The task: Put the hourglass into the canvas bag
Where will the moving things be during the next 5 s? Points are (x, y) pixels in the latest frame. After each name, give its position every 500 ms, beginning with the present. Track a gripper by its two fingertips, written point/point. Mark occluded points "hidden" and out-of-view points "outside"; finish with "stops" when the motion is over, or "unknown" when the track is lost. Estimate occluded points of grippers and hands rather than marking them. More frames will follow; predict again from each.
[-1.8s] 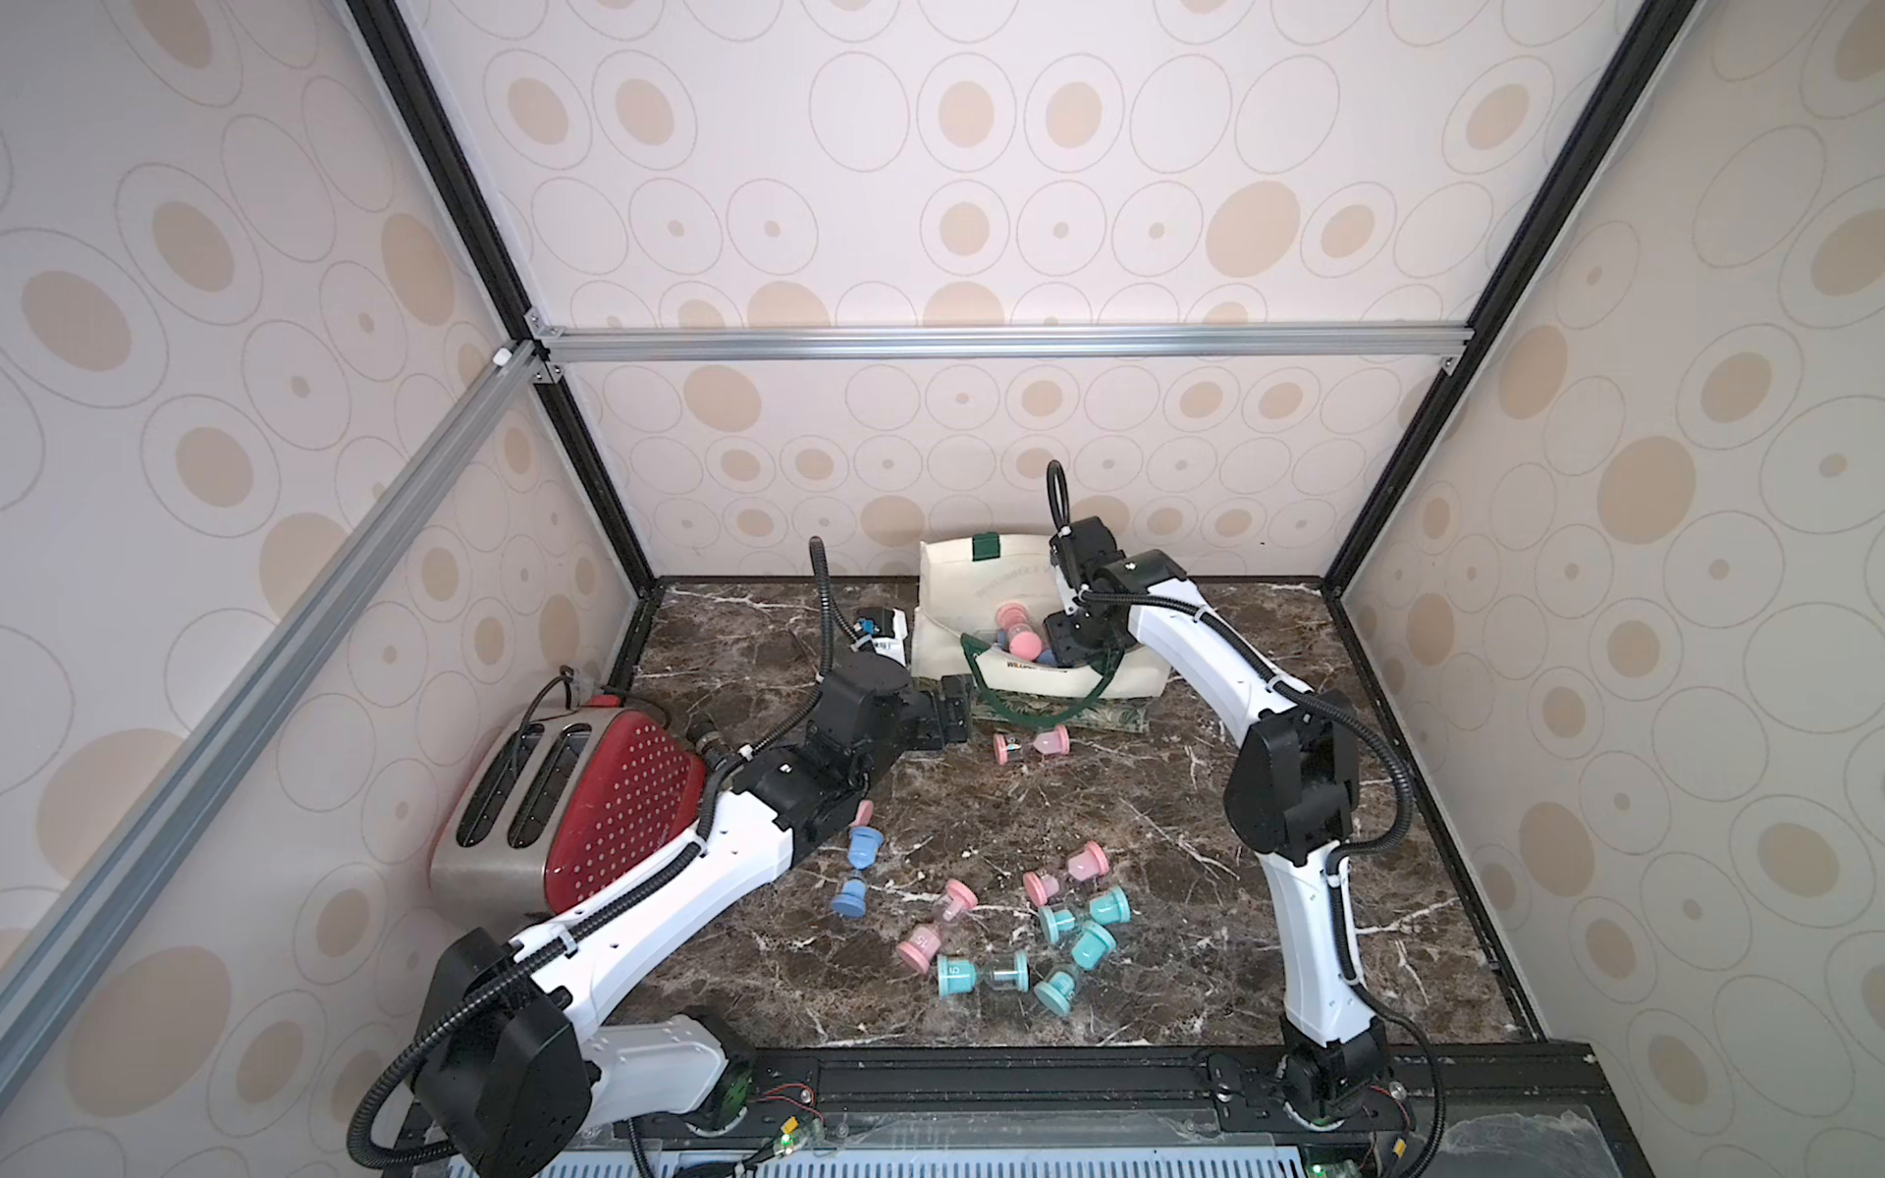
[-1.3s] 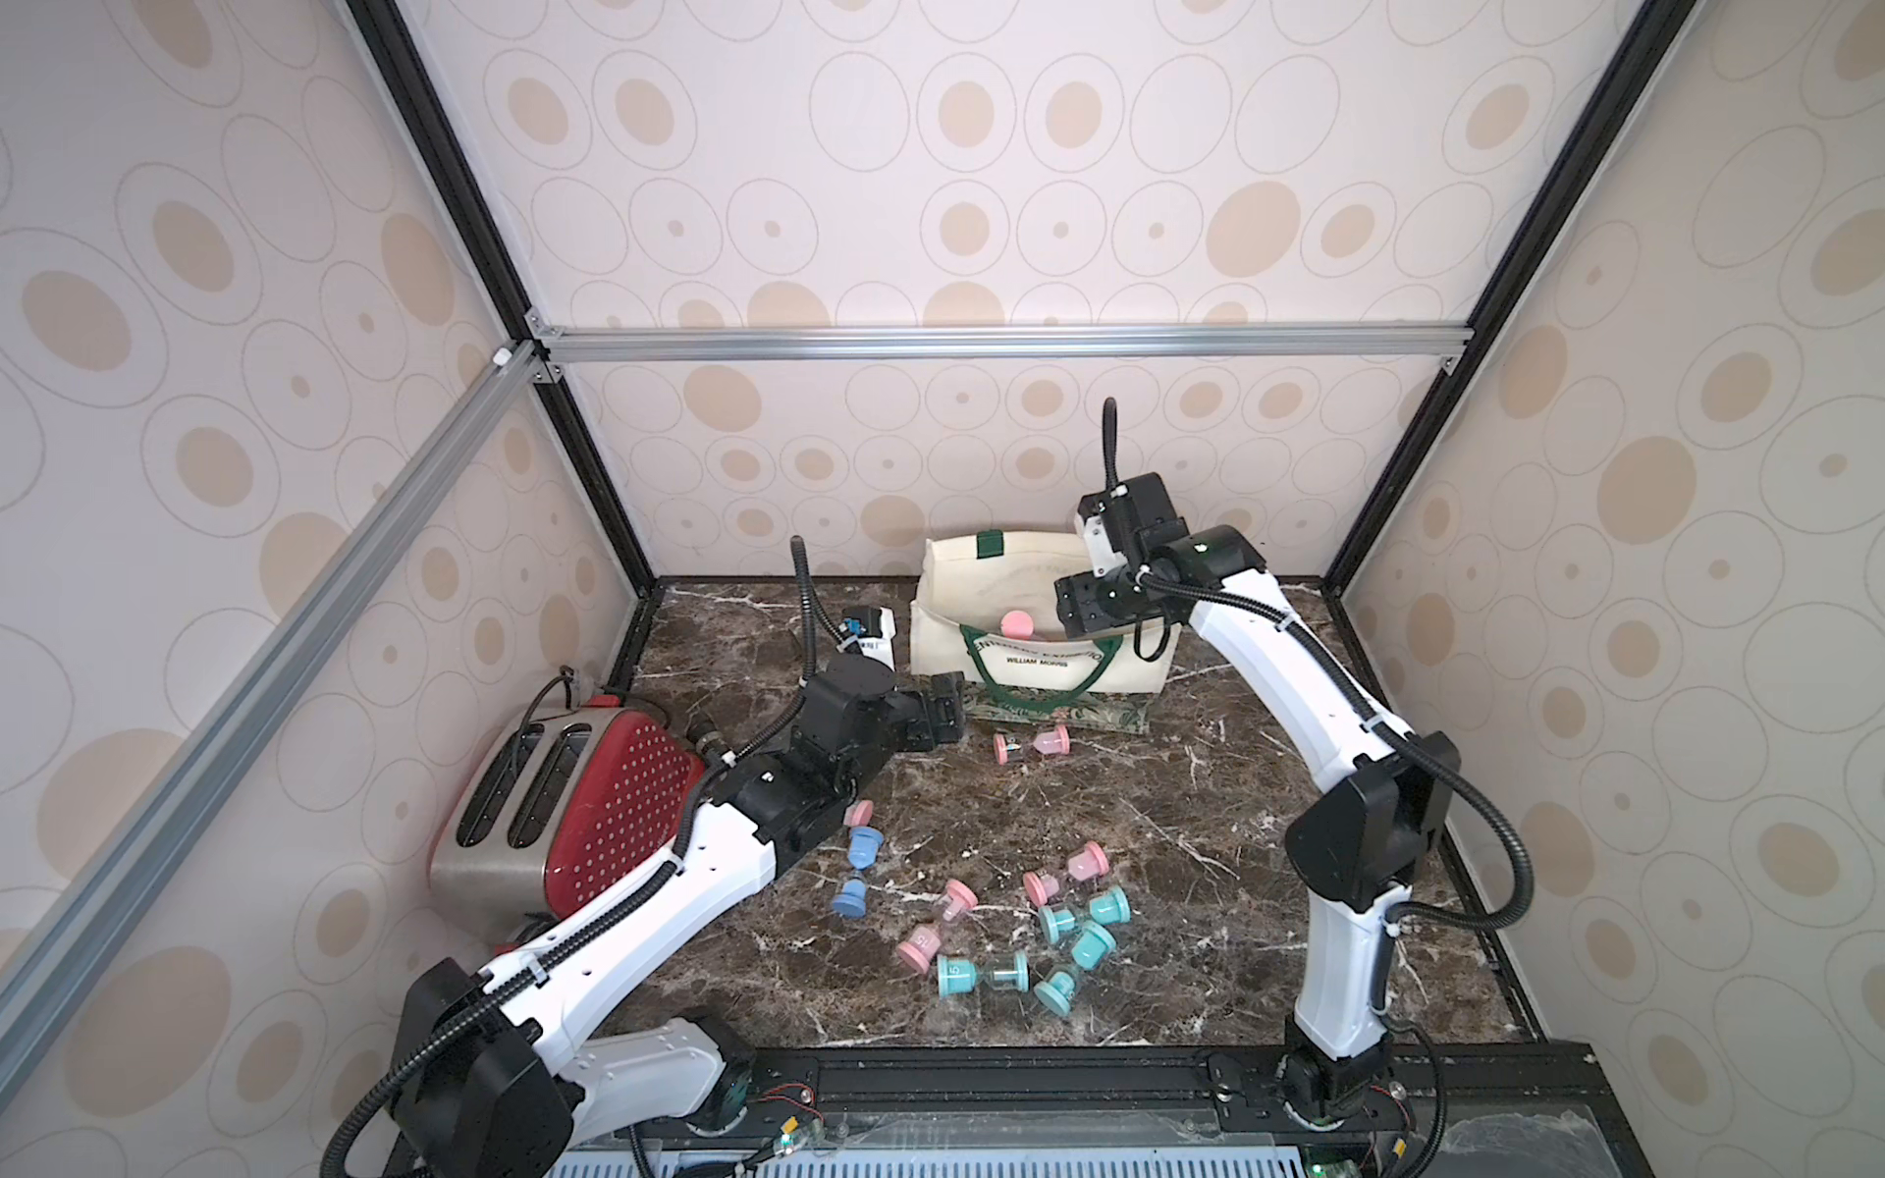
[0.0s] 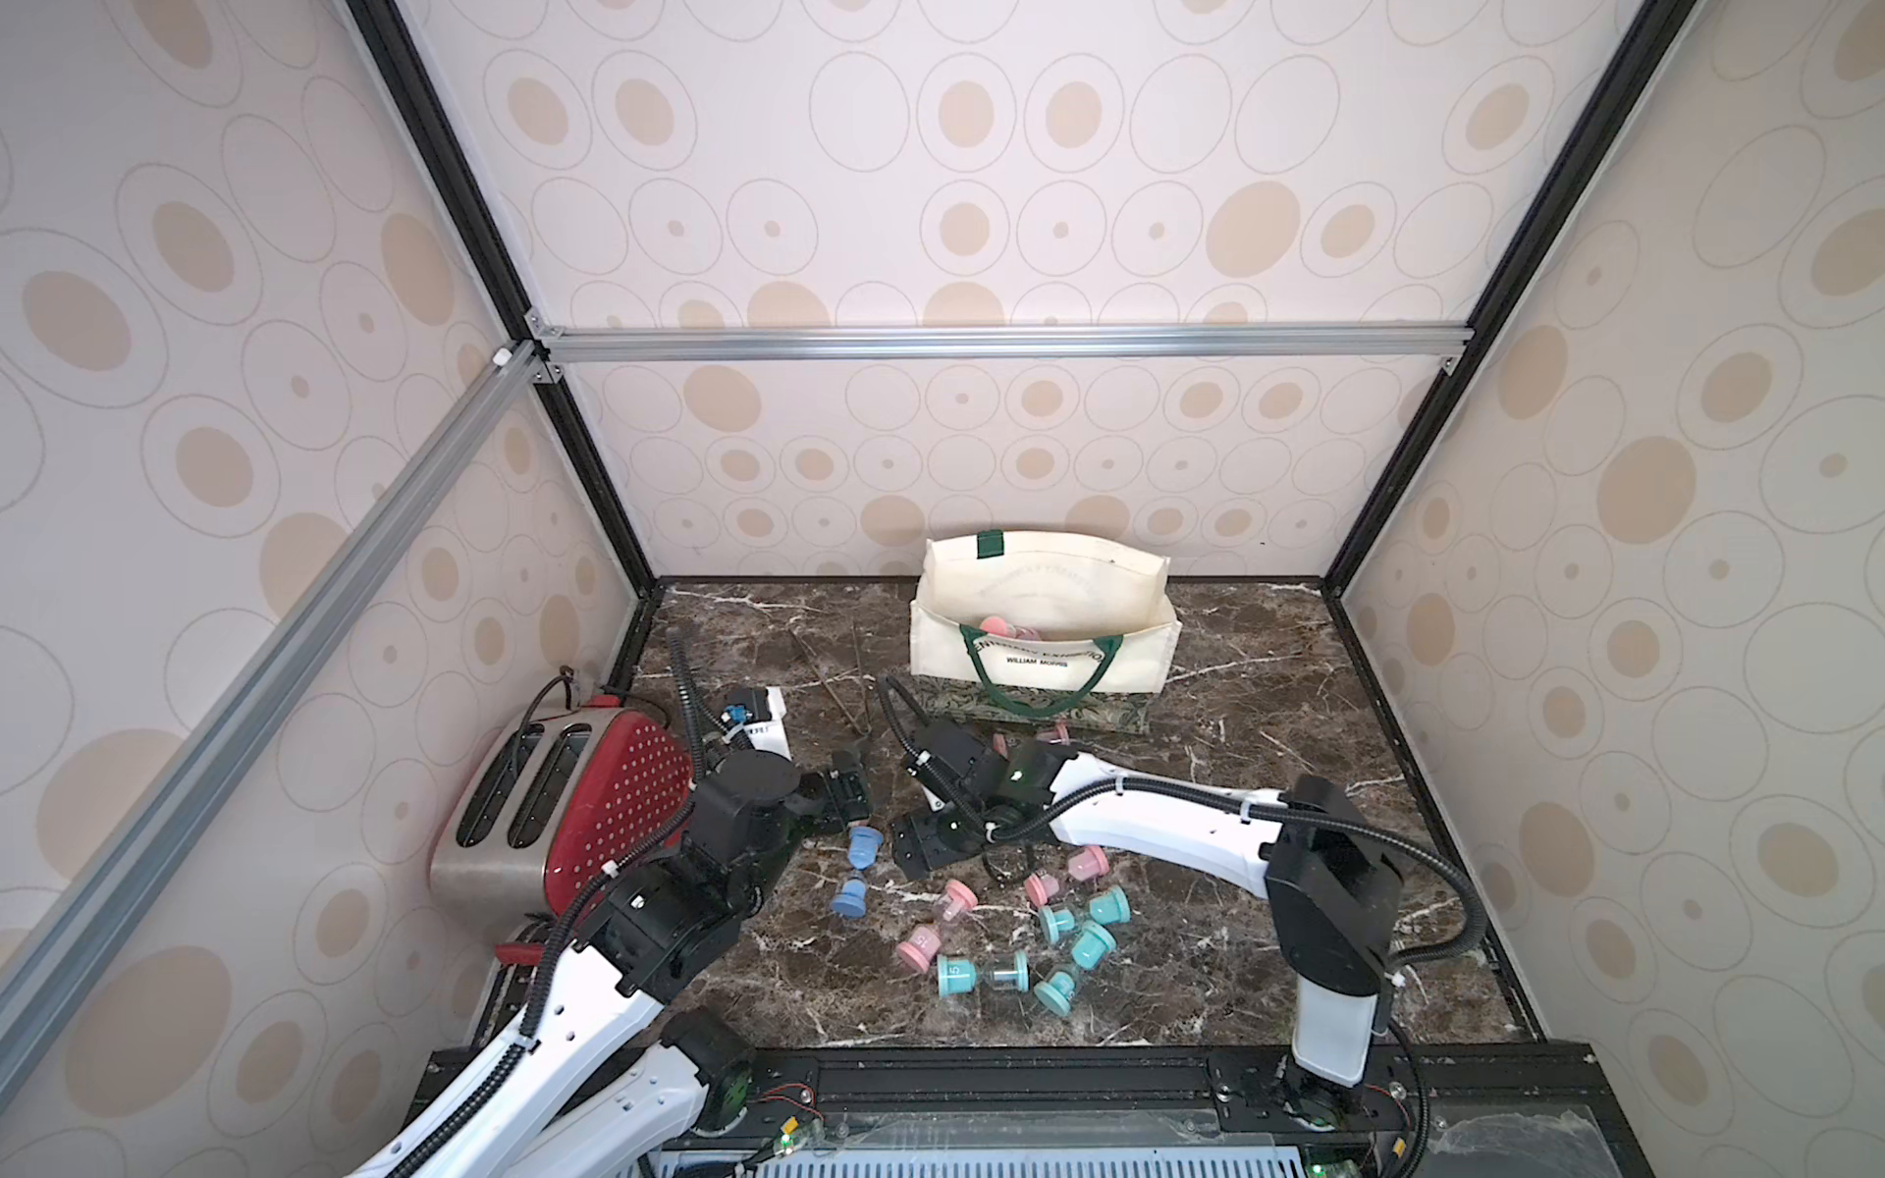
blue hourglass: (857, 872) (856, 873) (861, 875) (878, 869) (883, 867) (888, 866) (899, 852) (936, 802) (989, 695) (1020, 626) (1021, 624)
robot's left gripper: (783, 759)/(865, 744) (755, 779)/(837, 760) (742, 789)/(825, 769) (748, 795)/(831, 775) (749, 795)/(832, 775) (750, 795)/(832, 775) (760, 788)/(840, 769) (769, 773)/(848, 754) (810, 743)/(890, 731) (855, 716)/(931, 710) (876, 703)/(950, 697)
robot's right gripper: (896, 856)/(957, 835) (852, 885)/(914, 860) (834, 888)/(898, 859) (880, 898)/(935, 866) (893, 896)/(929, 872) (896, 896)/(923, 877) (892, 866)/(920, 849) (925, 818)/(954, 804) (977, 695)/(1008, 688) (1026, 611)/(1056, 611) (994, 614)/(1021, 612)

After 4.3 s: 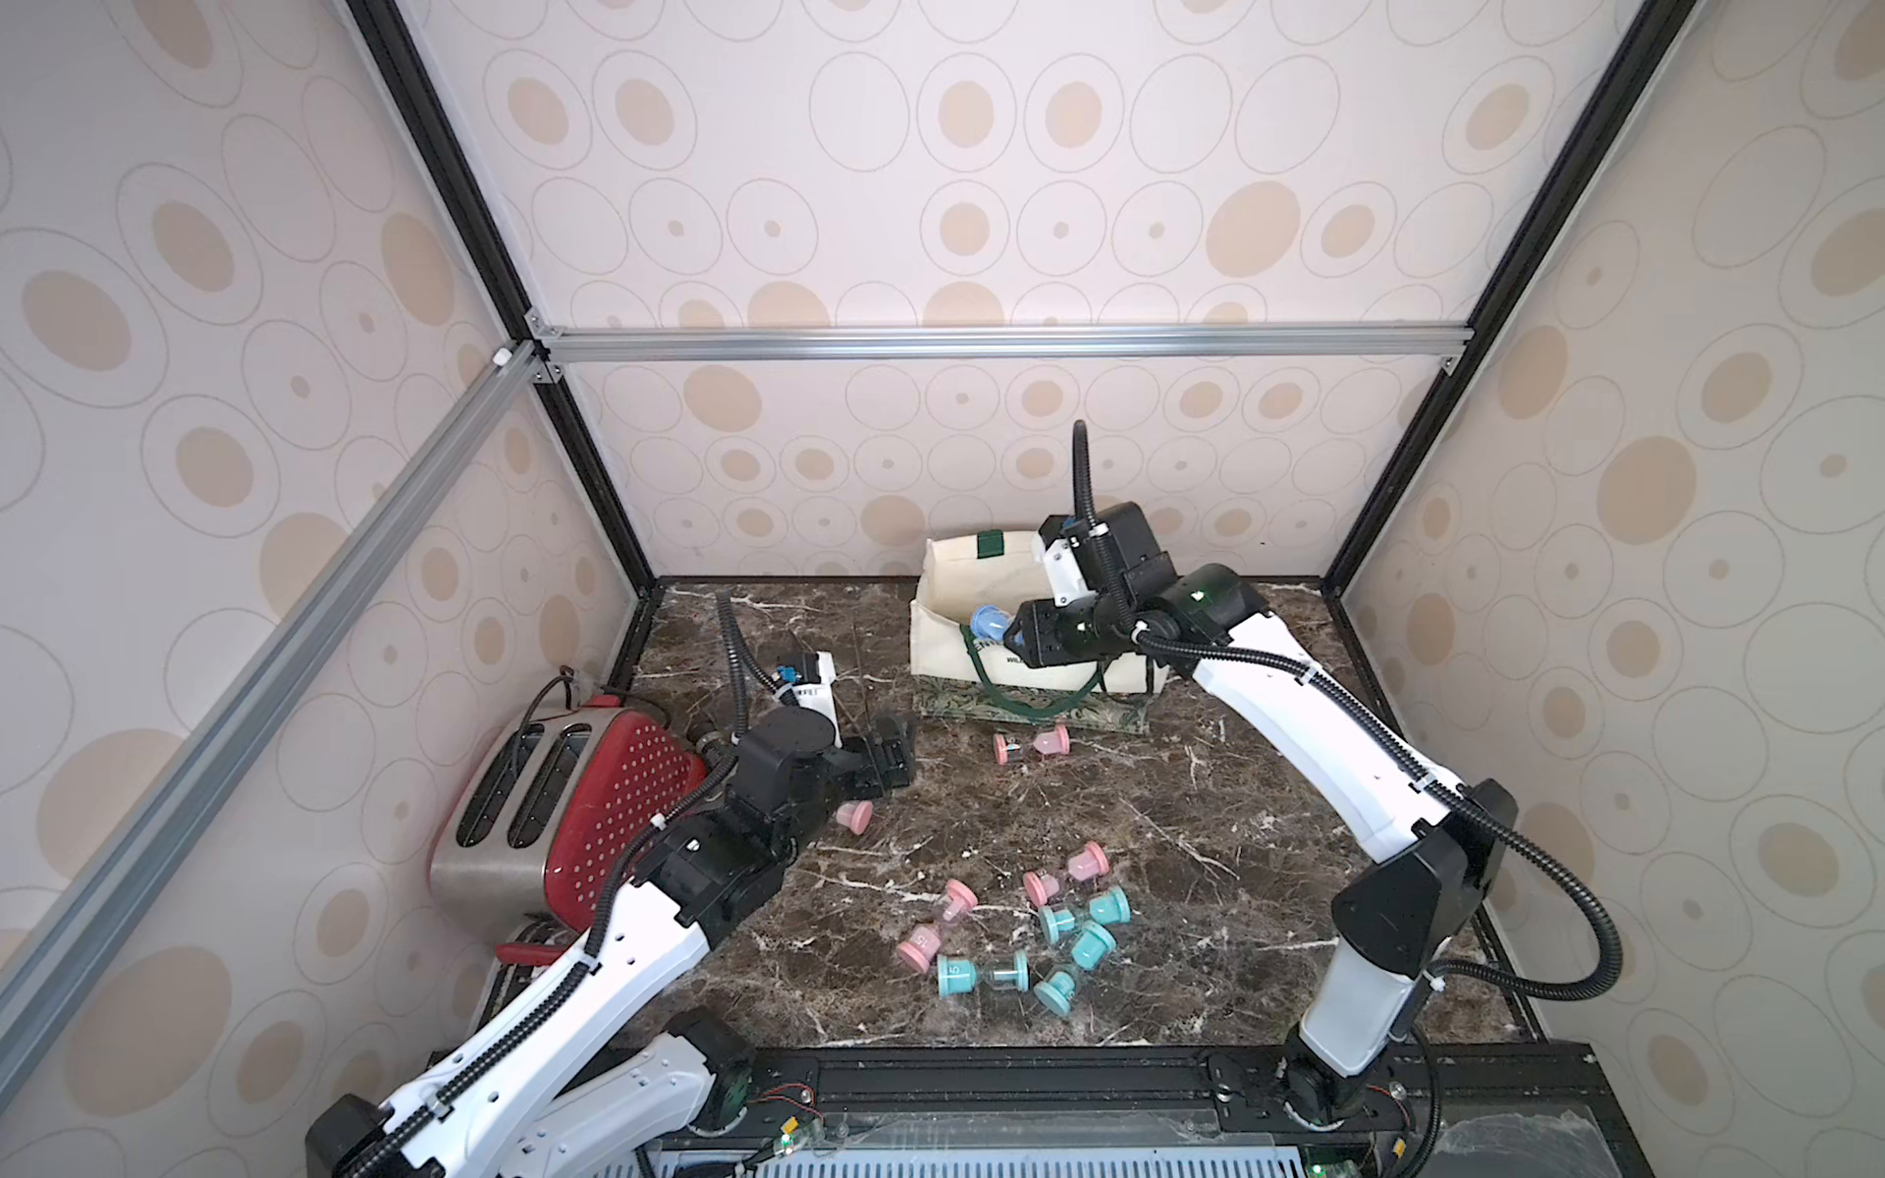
robot's left gripper: (836, 726)/(914, 717) (868, 707)/(943, 701) (880, 702)/(953, 695) (882, 704)/(955, 696) (881, 708)/(954, 701) (874, 713)/(949, 711) (870, 757)/(943, 761) (873, 785)/(944, 791) stops
robot's right gripper: (1007, 640)/(1038, 637) (1014, 596)/(1043, 595) (989, 632)/(1015, 628) (1007, 635)/(1039, 627) (1015, 603)/(1071, 589) (1033, 647)/(1098, 636) (1040, 809)/(1113, 796) (1046, 885)/(1111, 886) (1029, 882)/(1090, 885) (1019, 879)/(1086, 882) (1005, 845)/(1078, 849)

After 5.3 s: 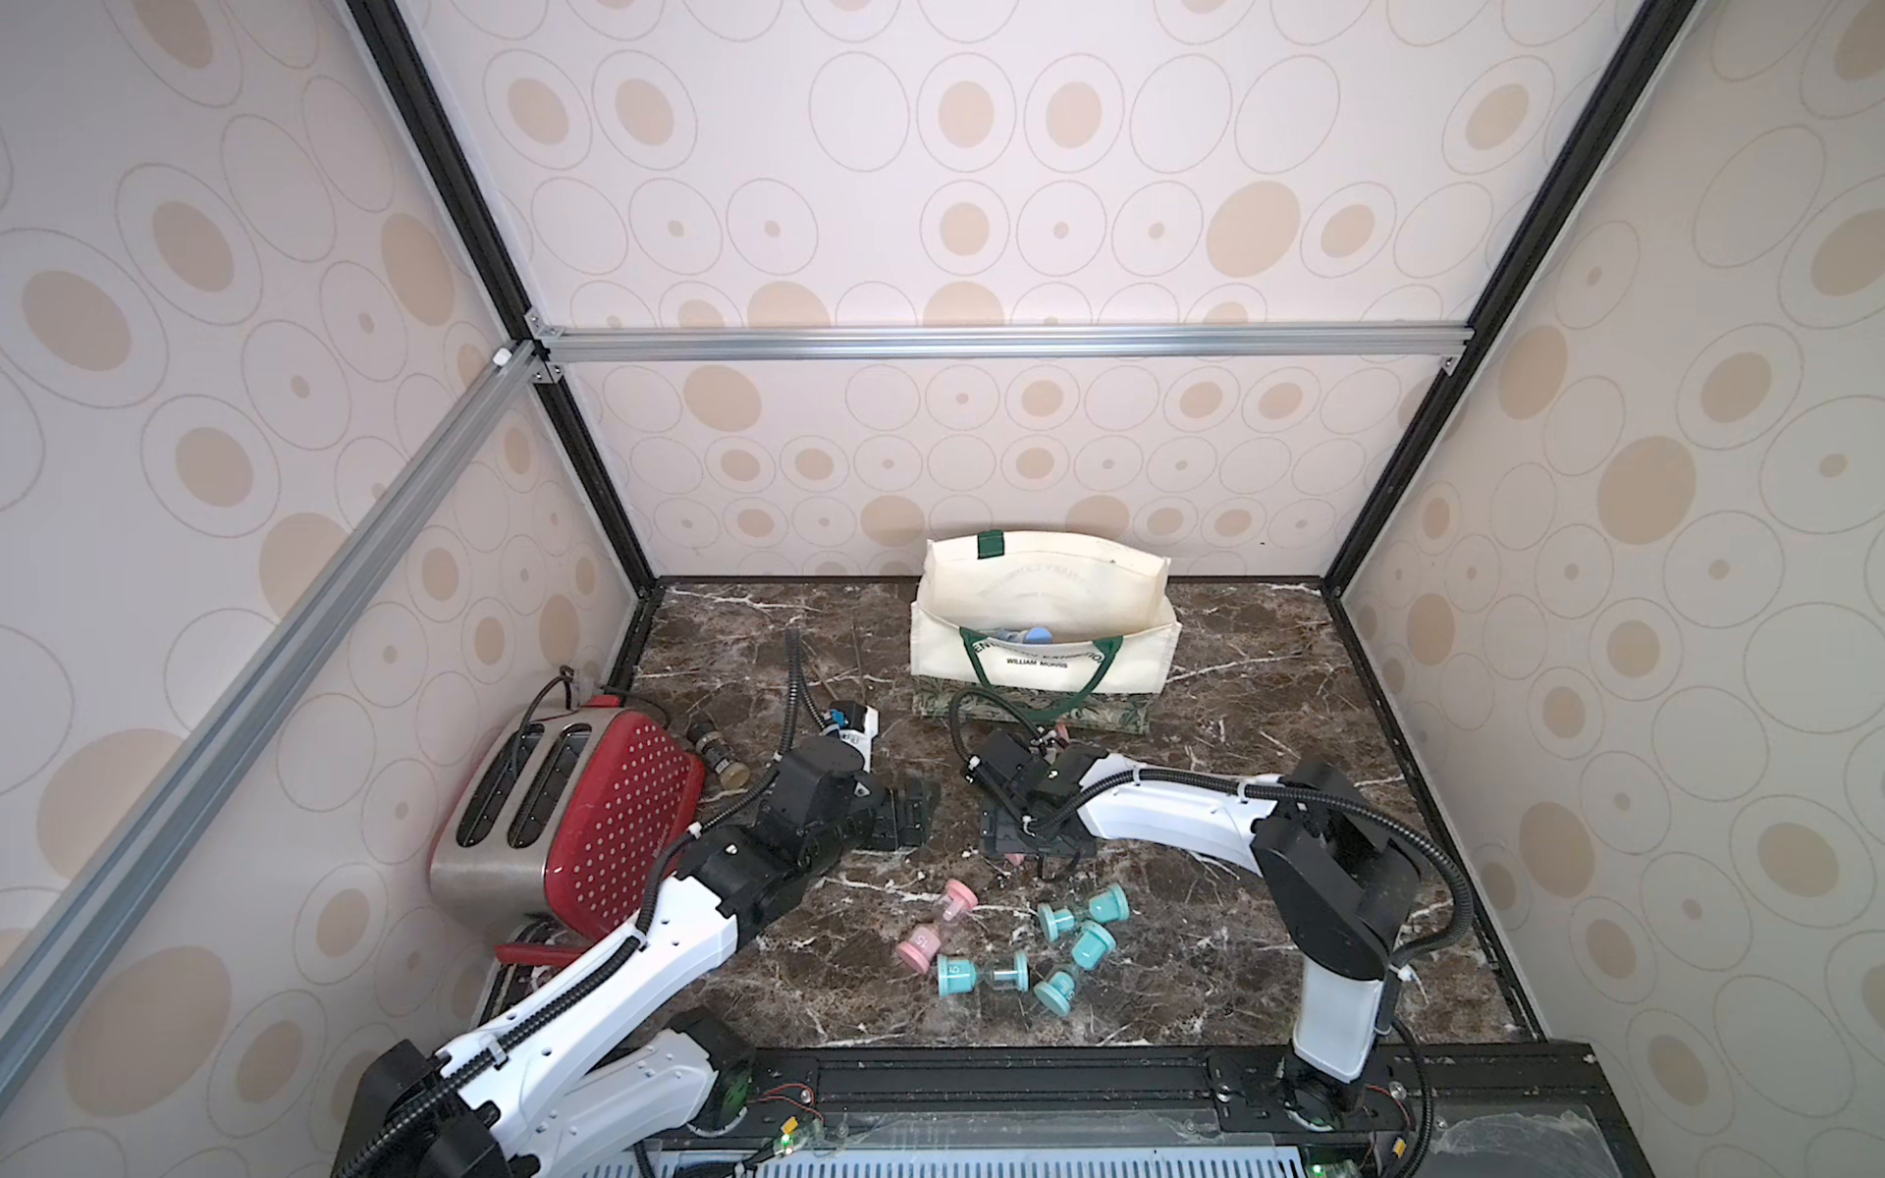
pink hourglass: (1040, 848) (1042, 848) hidden hidden hidden hidden hidden hidden (1019, 745) (1024, 664) (1032, 608)
robot's left gripper: (865, 786)/(938, 791) (868, 783)/(941, 788) (870, 780)/(942, 784) (872, 777)/(944, 780) (871, 776)/(943, 780) (871, 777)/(943, 780) (871, 777)/(943, 780) (872, 772)/(945, 775) (875, 754)/(948, 757) (880, 706)/(955, 705) (900, 685)/(974, 684)
robot's right gripper: (998, 833)/(1066, 836) (1021, 841)/(1083, 841) (1059, 861)/(1114, 860) (1065, 868)/(1110, 871) (1050, 866)/(1093, 871) (1049, 867)/(1083, 871) (1048, 866)/(1079, 869) (1036, 858)/(1068, 860) (1012, 817)/(1043, 815) (1005, 686)/(1036, 685) (1009, 627)/(1038, 627)

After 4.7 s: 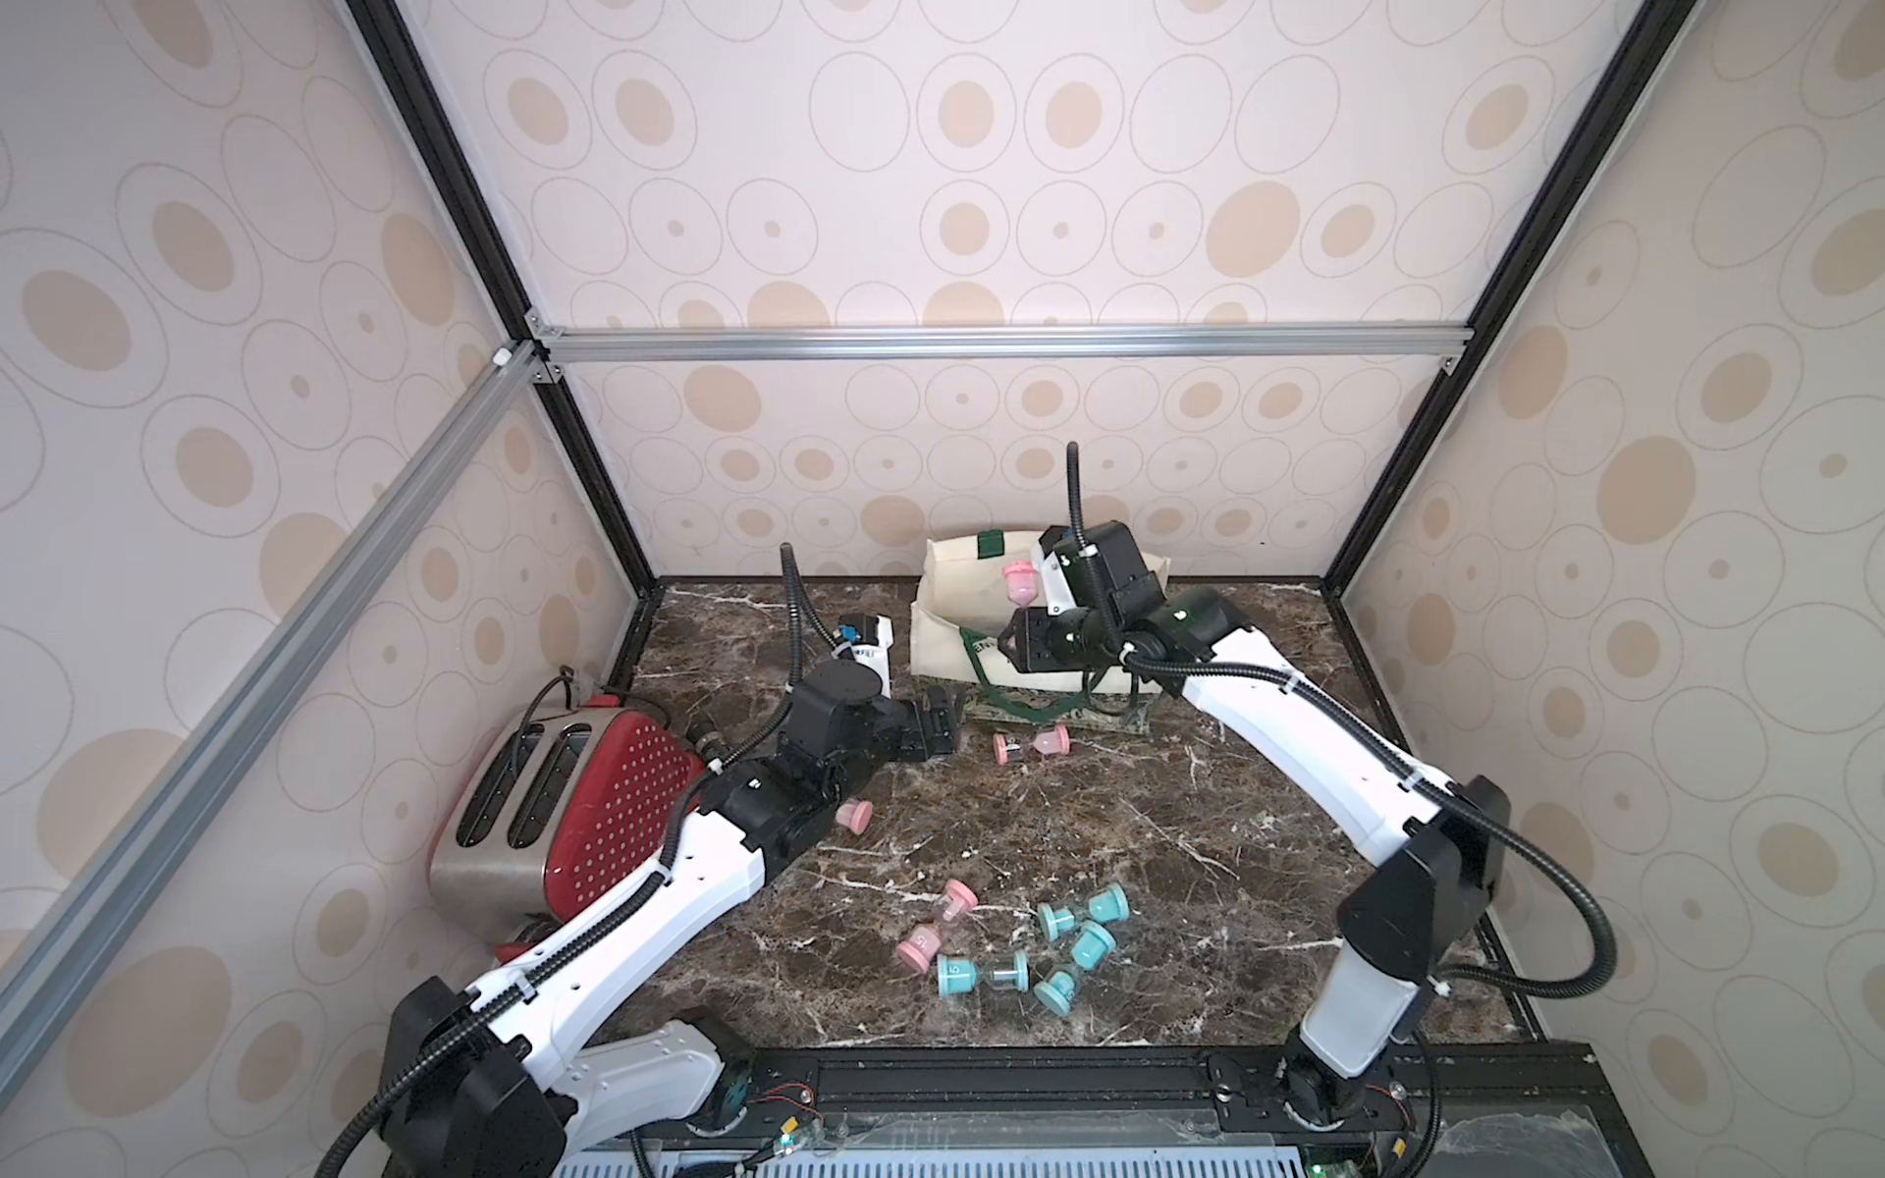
pink hourglass: (1028, 610) (1035, 607) (1042, 605) (1051, 606) (1063, 611) (1075, 616) stops
robot's left gripper: (888, 692)/(963, 691) (906, 685)/(979, 684) (910, 679)/(983, 677) (911, 679)/(984, 677) (904, 677)/(978, 674) (863, 684)/(941, 679) (812, 730)/(891, 718) (788, 747)/(869, 731) (775, 760)/(855, 740) stops
robot's right gripper: (1003, 642)/(1033, 642) (1011, 627)/(1039, 627) (1018, 642)/(1045, 641) (1029, 643)/(1063, 641) (1029, 620)/(1084, 618) (1017, 655)/(1079, 642) (935, 806)/(985, 768) (888, 853)/(930, 815) (855, 850)/(892, 813) (838, 834)/(866, 805) (845, 830)/(862, 812)

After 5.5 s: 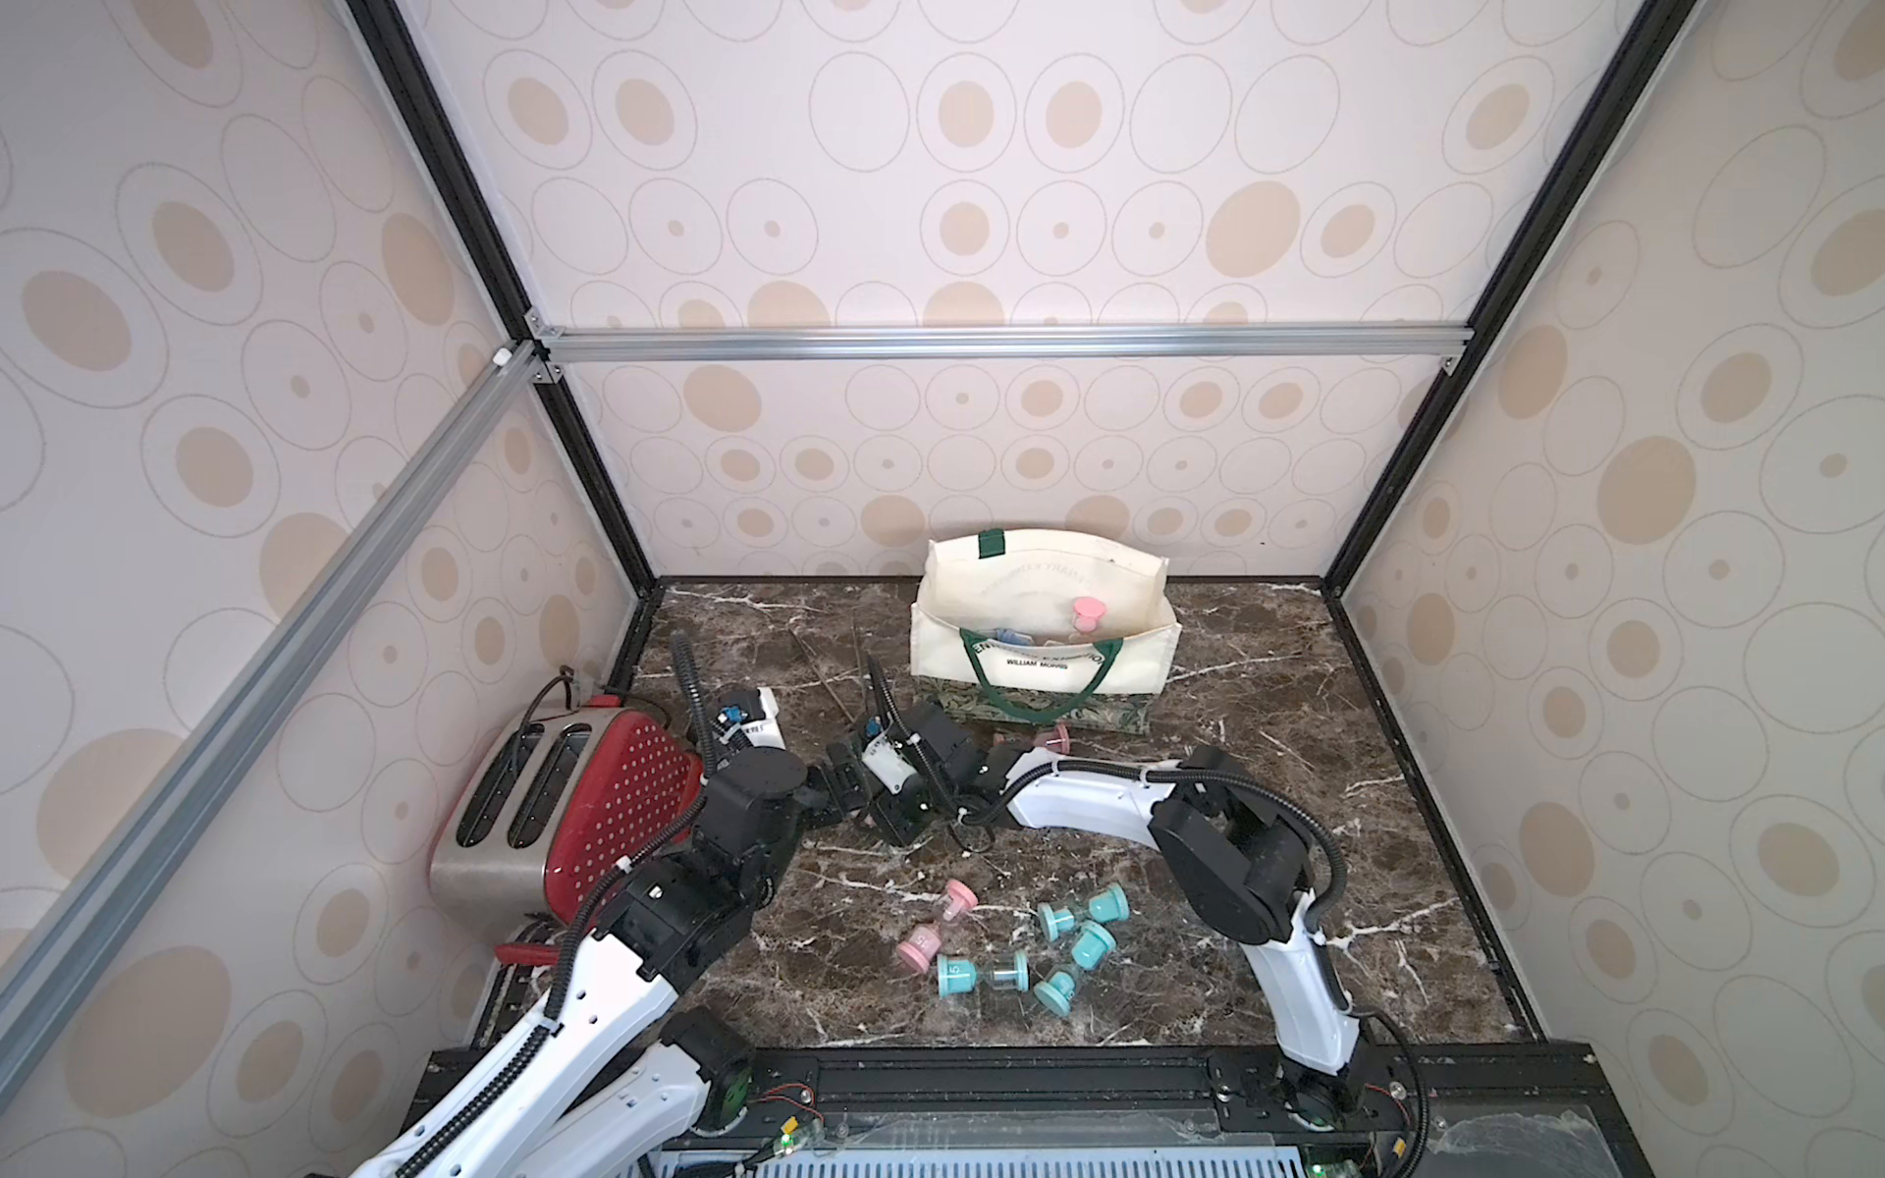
pink hourglass: hidden hidden (927, 681) (1019, 591) (1033, 602) (1032, 614) (1040, 626) stops
robot's left gripper: (775, 759)/(855, 738) (780, 748)/(860, 728) (791, 719)/(869, 701) (839, 701)/(914, 689) (874, 692)/(948, 684) (880, 688)/(952, 681) (880, 689)/(953, 681) (876, 686)/(949, 679) (858, 689)/(933, 684) (823, 728)/(902, 722) (808, 758)/(888, 753)
robot's right gripper: (857, 824)/(876, 806) (875, 785)/(897, 768) (925, 703)/(950, 692) (1028, 613)/(1055, 610) (1036, 626)/(1061, 625) (1037, 641)/(1062, 637) (1040, 647)/(1072, 642) (1040, 616)/(1093, 608) (1028, 692)/(1087, 668) (984, 861)/(1024, 811) (957, 939)/(973, 876)

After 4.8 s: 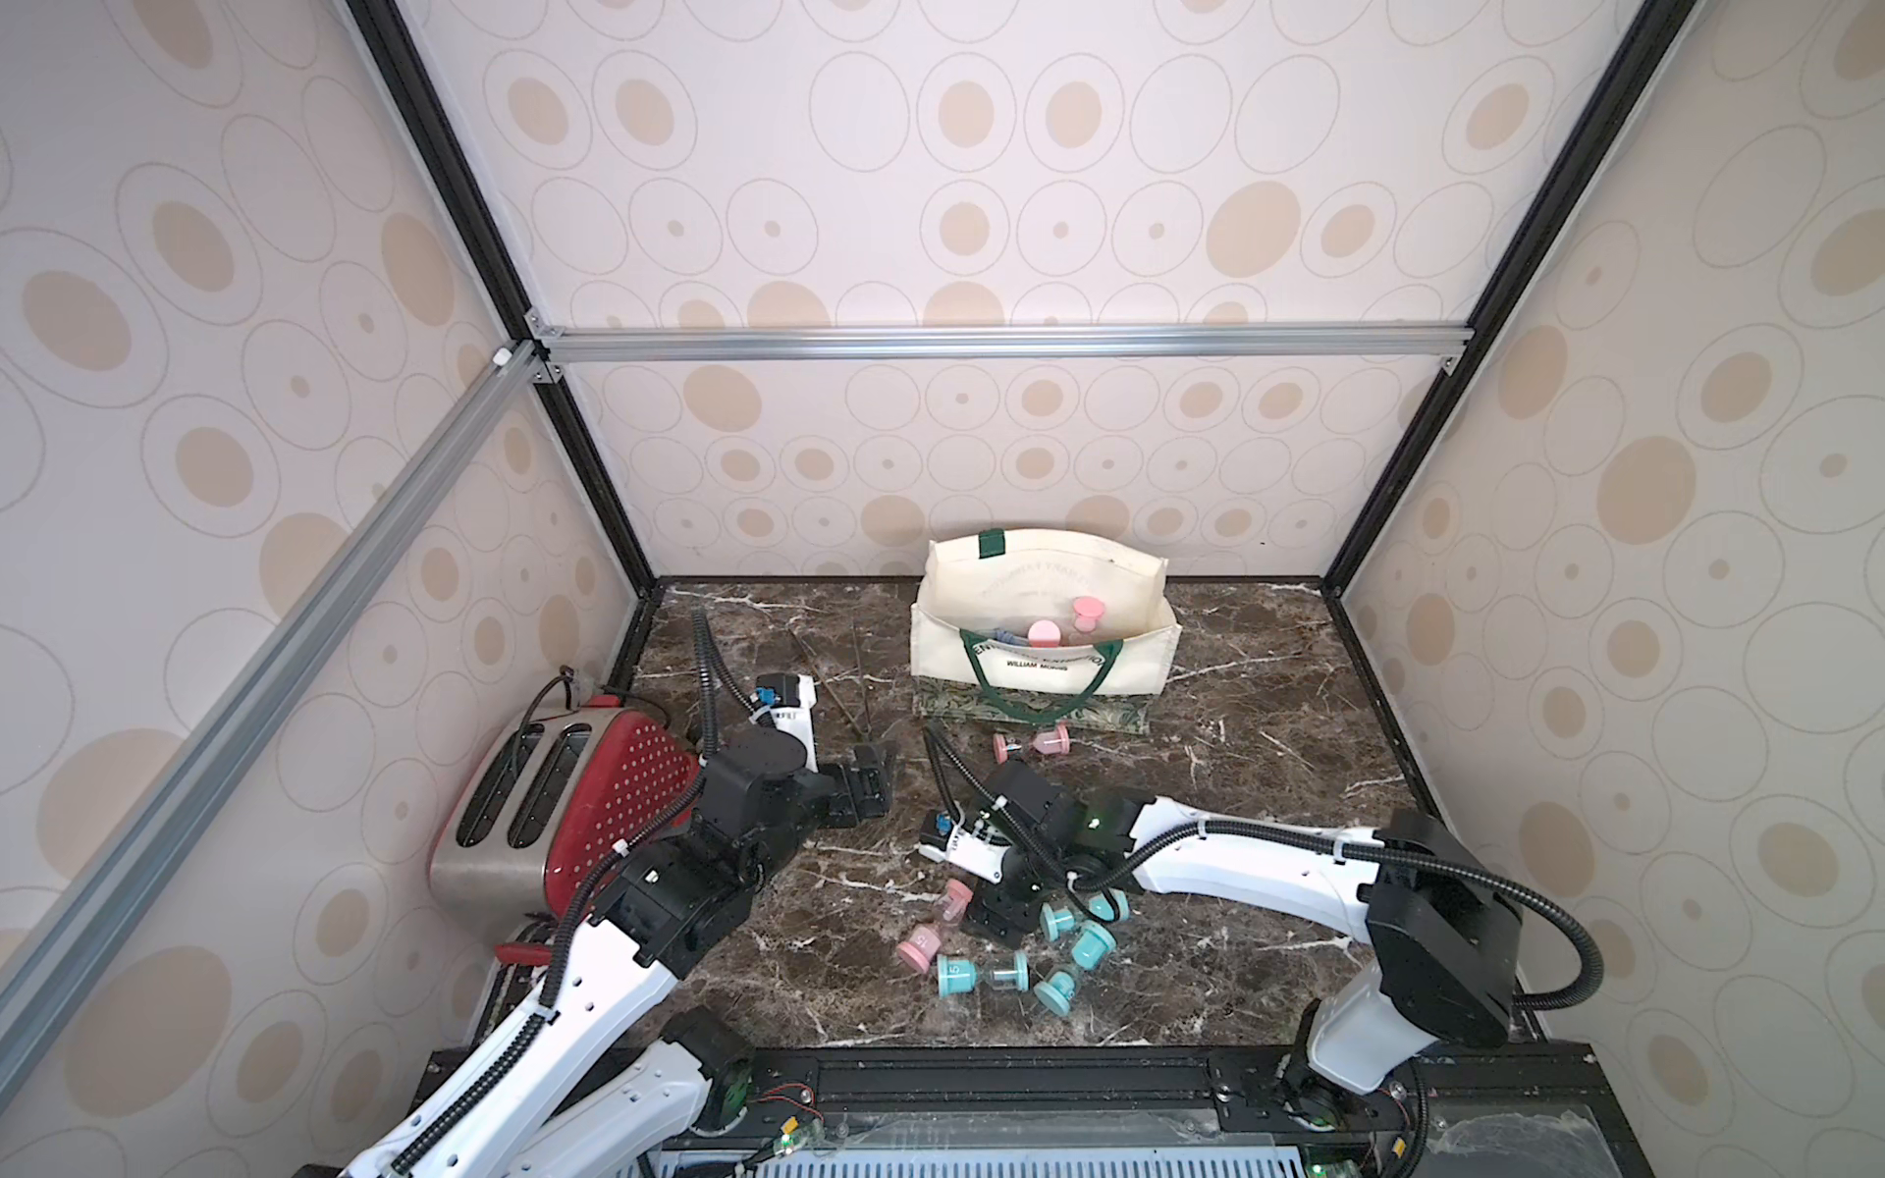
pink hourglass: (937, 922) (937, 922) (937, 924) (935, 925) (933, 923) (932, 920) (941, 915) (957, 866) (991, 748) (1032, 639) (1035, 611)
robot's left gripper: (812, 751)/(892, 746) (804, 768)/(883, 762) (800, 769)/(880, 763) (794, 771)/(875, 764) (790, 770)/(872, 762) (792, 770)/(873, 762) (792, 762)/(874, 754) (787, 746)/(871, 739) (817, 717)/(898, 713) (854, 692)/(932, 691) (887, 683)/(961, 685)
robot's right gripper: (964, 929)/(985, 869) (963, 955)/(967, 892) (949, 938)/(951, 877) (941, 941)/(938, 877) (933, 933)/(930, 884) (934, 923)/(933, 883) (946, 918)/(946, 879) (963, 873)/(970, 835) (998, 764)/(1018, 733) (1045, 638)/(1075, 616) (1035, 621)/(1064, 601)

